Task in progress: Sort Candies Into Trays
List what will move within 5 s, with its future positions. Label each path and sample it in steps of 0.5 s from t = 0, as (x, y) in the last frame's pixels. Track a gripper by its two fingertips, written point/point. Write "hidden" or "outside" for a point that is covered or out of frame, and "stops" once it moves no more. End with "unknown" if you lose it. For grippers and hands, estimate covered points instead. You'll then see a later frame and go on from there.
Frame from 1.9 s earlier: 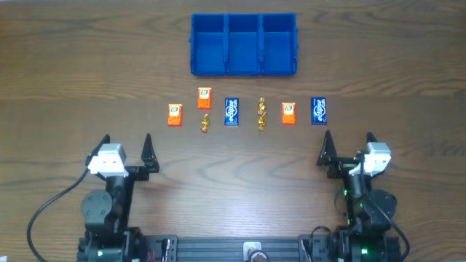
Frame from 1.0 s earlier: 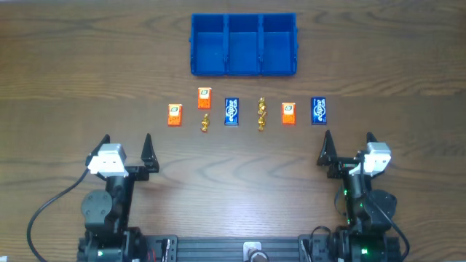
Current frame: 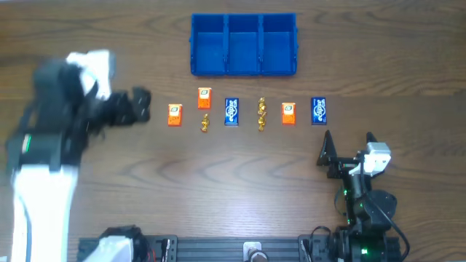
orange Tic Tac box: (175, 115) (175, 115) (175, 115) (175, 115) (185, 91) (201, 51) (207, 42) (209, 54) hidden hidden hidden
left gripper: (102, 98)/(143, 97) (137, 104)/(177, 104) (156, 110)/(189, 110) (164, 113)/(185, 113) (178, 90)/(192, 90) (193, 49)/(208, 49) (200, 40)/(215, 40) (197, 41)/(226, 43) (194, 52)/(231, 53) (191, 73)/(227, 74) (189, 93)/(223, 95)

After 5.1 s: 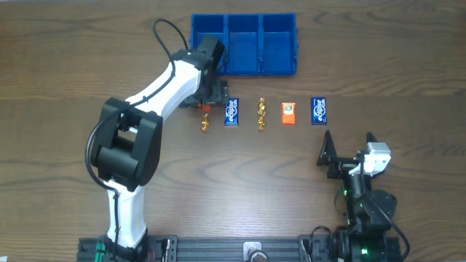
orange Tic Tac box: (205, 98) (206, 96) (207, 93) hidden hidden hidden hidden (212, 57) stops
left gripper: (189, 98)/(222, 99) (199, 97)/(214, 97) (199, 79)/(213, 80) (196, 26)/(212, 27) (207, 42)/(223, 43) (231, 64)/(253, 69) (256, 87)/(283, 94) (276, 105)/(306, 115) (279, 108)/(303, 116) (282, 111)/(301, 116) (265, 93)/(280, 96)

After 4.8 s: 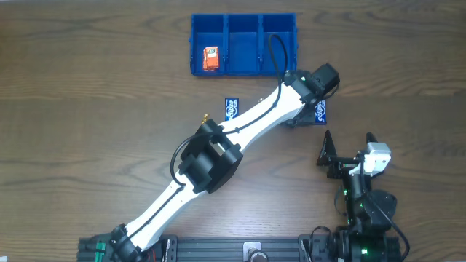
left gripper: (284, 112)/(299, 116) (237, 64)/(252, 66) (200, 28)/(216, 28) (204, 37)/(219, 37) (204, 41)/(219, 42) (164, 53)/(191, 54) (114, 66)/(157, 67) (77, 80)/(131, 82) (92, 100)/(141, 103) (107, 120)/(151, 124) (116, 132)/(157, 136)

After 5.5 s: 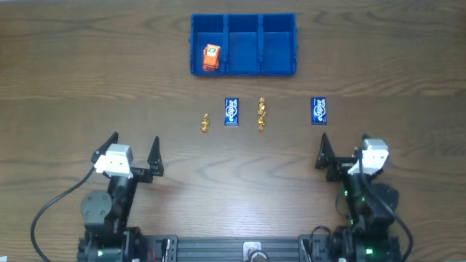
right gripper: (324, 133)/(365, 134) (331, 106)/(372, 109) (311, 108)/(351, 110) (306, 106)/(345, 106) (304, 108)/(343, 108) (314, 110)/(330, 110) (307, 108)/(323, 108) (267, 73)/(283, 73) (236, 47)/(252, 47) (235, 57)/(253, 57) (225, 72)/(251, 72)

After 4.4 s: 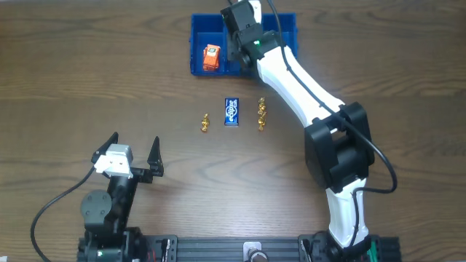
right gripper: (237, 54)/(253, 54) (227, 69)/(252, 69) (217, 85)/(250, 85) (210, 101)/(248, 101) (214, 113)/(245, 113) (223, 114)/(240, 114) (231, 68)/(248, 68) (237, 48)/(254, 48) (231, 54)/(257, 54) (219, 56)/(258, 56) (198, 77)/(238, 77)

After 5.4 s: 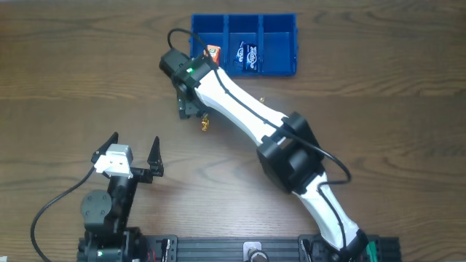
gold-wrapped candy: (205, 122) (206, 123) (206, 123) (210, 121) hidden hidden hidden hidden hidden hidden (279, 45)
right gripper: (185, 110)/(224, 110) (192, 114)/(219, 114) (198, 117)/(213, 117) (220, 100)/(227, 100) (275, 31)/(283, 31) (275, 39)/(286, 39) (266, 53)/(288, 53) (256, 67)/(289, 67) (249, 83)/(289, 83) (247, 102)/(284, 103) (246, 116)/(280, 118)

